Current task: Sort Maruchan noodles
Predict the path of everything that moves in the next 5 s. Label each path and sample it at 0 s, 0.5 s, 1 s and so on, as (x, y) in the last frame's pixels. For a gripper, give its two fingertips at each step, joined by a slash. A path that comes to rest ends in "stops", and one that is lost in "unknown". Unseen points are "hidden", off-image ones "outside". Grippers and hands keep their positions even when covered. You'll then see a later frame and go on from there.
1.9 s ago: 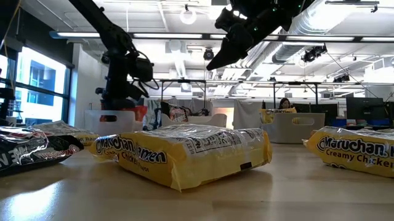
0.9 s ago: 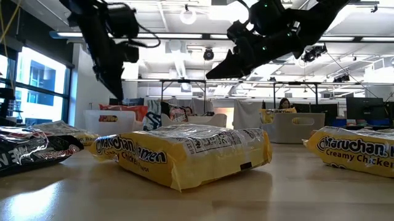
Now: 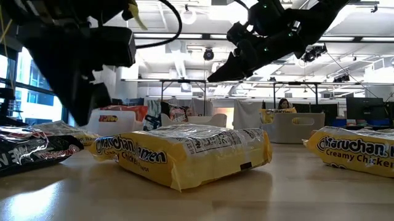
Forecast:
black fire noodle packet: (31, 150) (28, 150) (37, 146) (73, 127) (126, 99) (180, 71) (193, 50) (199, 37) (200, 31) (200, 35) (198, 48)
yellow Maruchan ramen packet: (183, 155) (183, 155) (183, 155) (193, 154) (208, 154) (224, 153) stops
robot's left gripper: (82, 124)/(67, 104) (48, 159)/(22, 143) (63, 137)/(62, 136) (134, 109)/(134, 109) (170, 64)/(170, 64) (178, 52)/(178, 52) (184, 34)/(184, 34) (191, 23)/(191, 23) (189, 18)/(189, 18) (189, 21)/(190, 18) (161, 29)/(164, 22)
robot's right gripper: (208, 80)/(208, 80) (209, 81)/(209, 81) (212, 85)/(212, 85) (216, 86)/(216, 87) (207, 64)/(209, 76) (218, 57)/(223, 65) (236, 40)/(237, 54) (215, 29)/(217, 43) (205, 26)/(208, 38) (206, 31)/(208, 36) (208, 46)/(208, 50)

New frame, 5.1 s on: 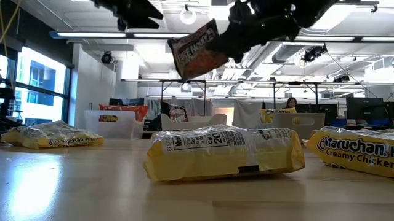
black fire noodle packet: (198, 51) (193, 47) (193, 47) (191, 65) (189, 84) (189, 102) (185, 115) (185, 115) (186, 116) stops
robot's left gripper: (159, 26)/(163, 18) (182, 33)/(185, 26) (192, 46)/(193, 43) (189, 49)/(189, 47) (178, 73)/(180, 72) (185, 98)/(187, 98) (181, 110)/(184, 110) (178, 108)/(184, 110) (180, 108)/(185, 110) (186, 102)/(187, 102) (187, 100)/(189, 101)
robot's right gripper: (207, 48)/(207, 52) (203, 44)/(202, 47) (203, 44)/(202, 47) (203, 50)/(203, 54) (228, 74)/(229, 74) (226, 72)/(226, 73) (227, 75)/(228, 75) (229, 77)/(230, 77) (230, 78)/(231, 78) (231, 81)/(231, 82) (228, 85)/(229, 85)

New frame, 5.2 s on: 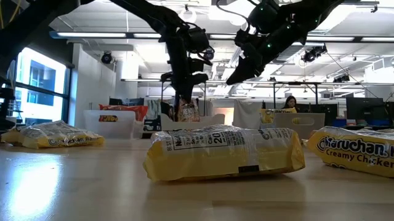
robot's left gripper: (186, 101)/(188, 102) (182, 109)/(186, 110) (188, 93)/(193, 94) (202, 94)/(206, 94) (194, 114)/(197, 114) (210, 94)/(212, 94) (210, 87)/(212, 87) (182, 72)/(184, 71) (175, 81)/(176, 80) (171, 92)/(172, 91) (171, 92)/(172, 92)
robot's right gripper: (227, 83)/(227, 84) (226, 82)/(227, 82) (226, 82)/(226, 82) (226, 82)/(227, 82) (227, 82)/(227, 83) (224, 82)/(224, 82) (228, 89)/(228, 89) (225, 99)/(225, 99) (208, 124)/(208, 124) (211, 126)/(211, 126) (211, 124)/(211, 124)

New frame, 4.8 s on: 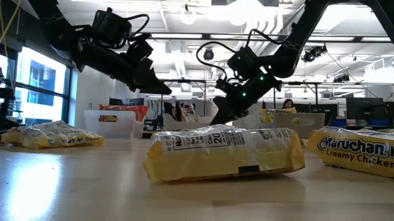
yellow Maruchan ramen packet: (224, 153) (224, 153) (224, 153) (224, 153) (224, 153) (224, 153) (224, 153) (224, 153) (224, 153) (216, 153) (207, 153)
yellow Maruchan ramen packet: (360, 151) (360, 151) (360, 151) (359, 152) (356, 153) (350, 153) (345, 152) (345, 152) (345, 152) (311, 139) (277, 127)
robot's left gripper: (170, 93)/(171, 92) (171, 92)/(172, 91) (172, 91)/(173, 90) (176, 84)/(176, 83) (177, 82)/(177, 80) (189, 81)/(188, 77) (241, 97)/(238, 87) (265, 112)/(263, 100) (239, 121)/(239, 116) (225, 111)/(224, 108) (209, 104)/(208, 102)
robot's right gripper: (211, 126)/(211, 126) (223, 110)/(223, 110) (304, 106)/(303, 108) (348, 118)/(328, 135) (333, 134)/(322, 142) (285, 122)/(285, 122) (297, 90)/(294, 94) (306, 79)/(300, 85) (308, 116)/(295, 128) (290, 141)/(285, 145) (254, 116)/(254, 116)

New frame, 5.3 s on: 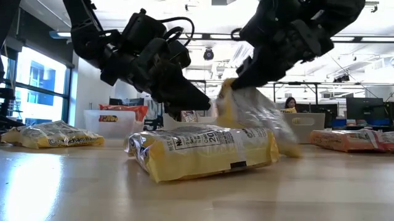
yellow Maruchan ramen packet: (256, 119) (237, 106) (221, 95) (218, 93) (217, 93) (215, 93) (216, 96) (217, 97) (215, 84) (215, 80) (215, 75)
robot's left gripper: (209, 106)/(208, 101) (209, 107)/(207, 101) (211, 100)/(209, 97) (191, 67)/(189, 62) (206, 58)/(202, 44) (215, 71)/(213, 60) (214, 67)/(214, 66) (215, 70)/(215, 70) (214, 55)/(214, 55) (212, 47)/(212, 47) (210, 48)/(210, 48)
robot's right gripper: (232, 87)/(232, 87) (219, 57)/(219, 57) (217, 66)/(217, 66) (218, 64)/(218, 64) (218, 64)/(218, 64) (217, 63)/(217, 63) (216, 65)/(216, 65) (229, 67)/(229, 70) (238, 57)/(247, 68) (207, 51)/(222, 59) (207, 60)/(223, 62)

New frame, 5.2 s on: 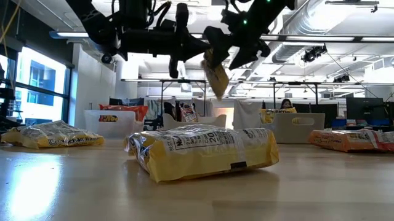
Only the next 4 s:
yellow Maruchan ramen packet: (215, 73) (212, 72) (213, 70) (226, 61) (249, 77) (275, 99) (290, 113) (288, 120) (287, 123)
robot's left gripper: (211, 46)/(211, 46) (213, 39)/(213, 39) (213, 39)/(213, 39) (207, 51)/(208, 45) (202, 59)/(203, 54) (202, 60)/(202, 57) (203, 60)/(203, 56) (205, 57)/(205, 53) (206, 56)/(206, 52)
robot's right gripper: (212, 67)/(228, 69) (211, 70)/(224, 67) (212, 69)/(218, 68) (224, 60)/(228, 59) (275, 79)/(274, 78) (293, 106)/(290, 105) (292, 113)/(289, 112) (288, 119)/(285, 118) (292, 118)/(290, 113)

